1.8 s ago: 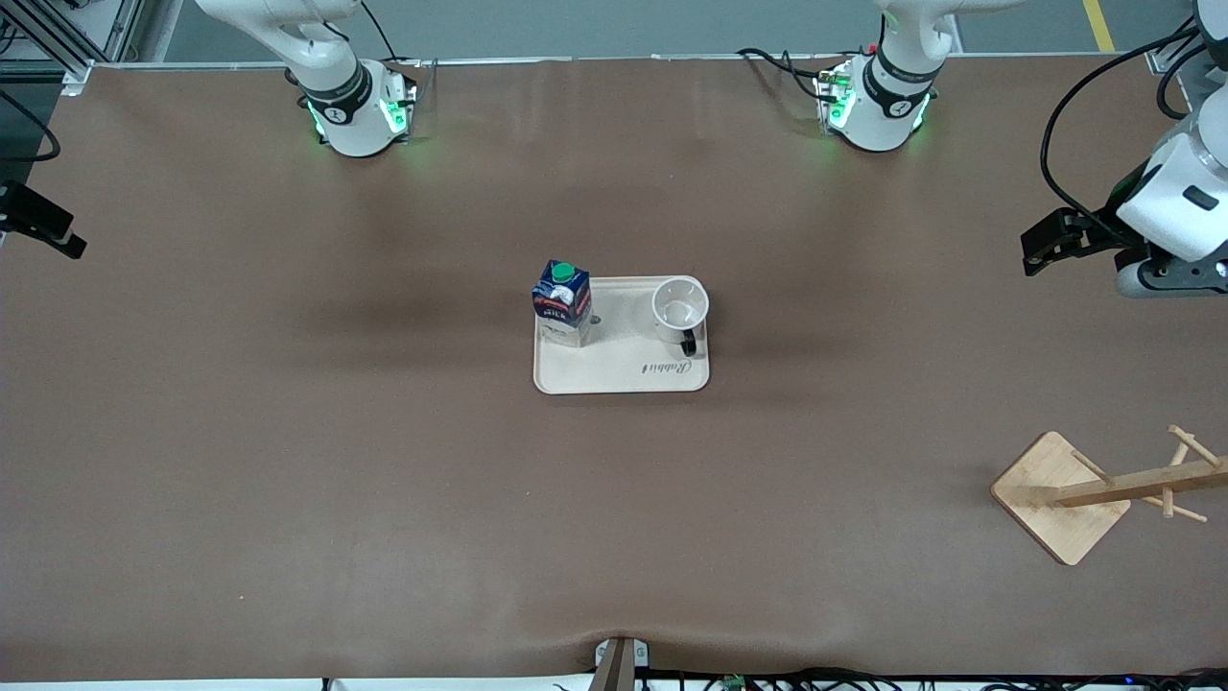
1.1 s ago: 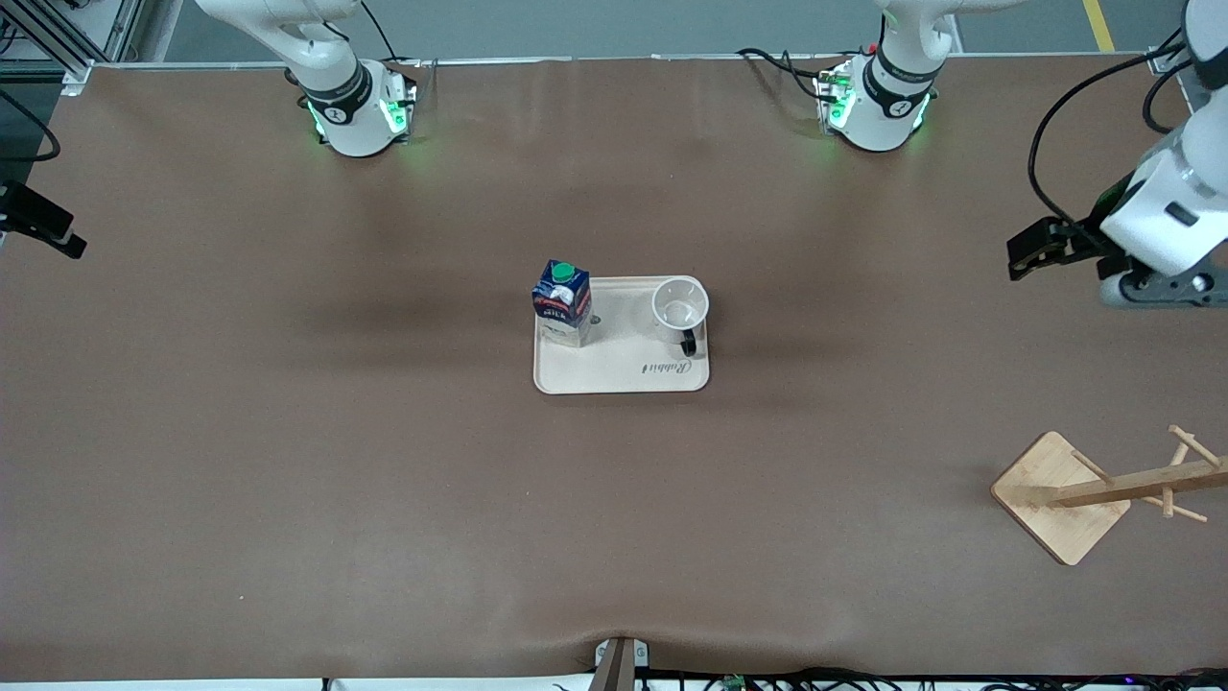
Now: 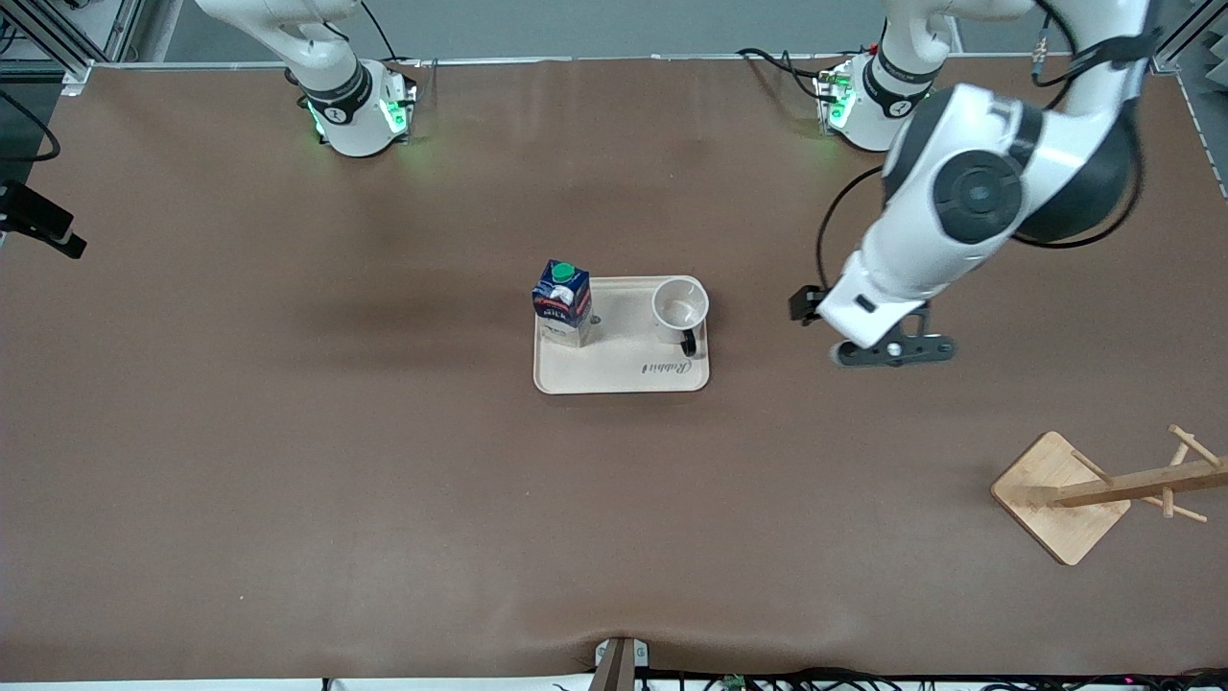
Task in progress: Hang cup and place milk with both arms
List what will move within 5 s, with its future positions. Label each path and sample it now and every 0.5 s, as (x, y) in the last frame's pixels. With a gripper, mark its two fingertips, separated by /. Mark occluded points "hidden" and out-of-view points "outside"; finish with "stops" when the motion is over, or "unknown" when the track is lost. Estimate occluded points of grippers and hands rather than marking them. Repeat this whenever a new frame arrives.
white smiley mug: (679, 307) (679, 307) (677, 310) (674, 314) (673, 322) (712, 360) (793, 398) (889, 417) (959, 422) (1038, 414) (1089, 406)
robot's left gripper: (808, 317)/(873, 313) (731, 316)/(786, 306) (689, 302)/(735, 290) (687, 304)/(706, 299) (695, 314)/(698, 313) (730, 348)/(733, 347) (817, 390)/(820, 389) (919, 410)/(923, 409) (990, 419)/(994, 419) (1071, 411)/(1075, 411) (1125, 402)/(1129, 401)
robot's right gripper: outside/(78, 251) outside/(78, 251) outside/(78, 251) outside/(78, 251) outside/(78, 251) outside/(78, 251) (6, 249)/(85, 257) (55, 273)/(128, 278) (171, 269)/(236, 263) (376, 245)/(439, 257) (482, 258)/(537, 278)

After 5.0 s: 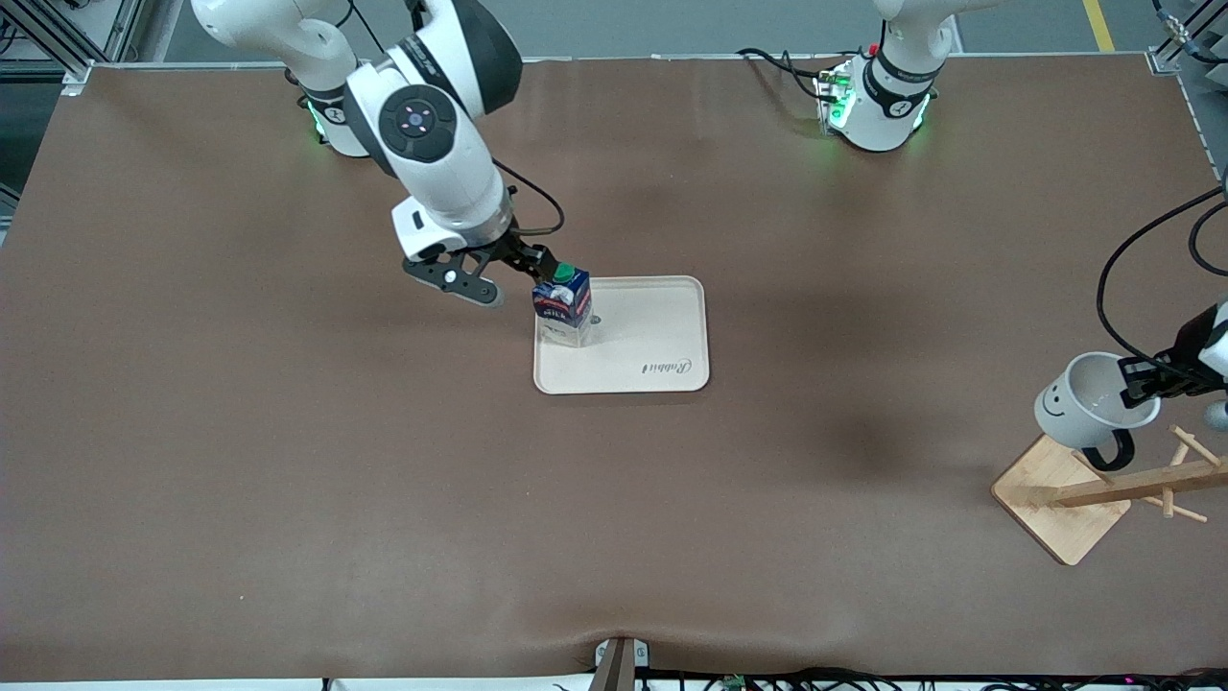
white smiley mug: (1094, 405) (1123, 397) (1147, 391) (1157, 392) (1154, 417) (1150, 442) (1150, 442) (1147, 451) (1144, 457) (1149, 446) (1149, 447)
blue and white milk carton: (562, 303) (562, 303) (550, 304) (490, 309) (337, 325) (217, 339) (245, 334) (259, 331) stops
robot's left gripper: (1129, 401)/(1134, 401) (1169, 392)/(1174, 392) (1185, 387)/(1190, 388) (1191, 386)/(1195, 386) (1185, 393)/(1215, 394) (1148, 384)/(1222, 388) (1091, 355)/(1165, 353) (1069, 309)/(1148, 310) (1061, 305)/(1140, 307) (1047, 273)/(1131, 276) (1039, 240)/(1119, 242)
robot's right gripper: (487, 260)/(541, 280) (530, 265)/(580, 287) (543, 277)/(576, 294) (471, 271)/(500, 292) (241, 306)/(273, 320) (164, 323)/(193, 332) (208, 315)/(234, 322) (190, 306)/(237, 316) (161, 289)/(215, 298) (79, 294)/(144, 300) (65, 281)/(140, 285)

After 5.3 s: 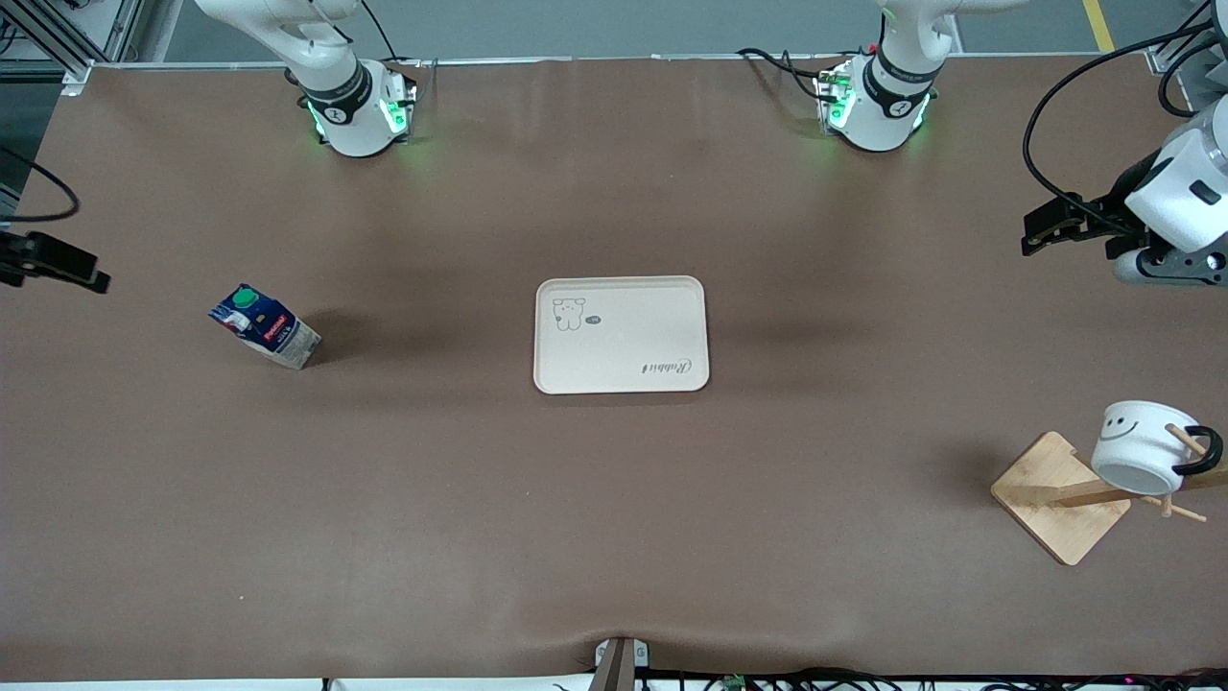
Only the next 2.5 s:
robot's right gripper: (24, 276)/(102, 282) (2, 221)/(83, 226) stops

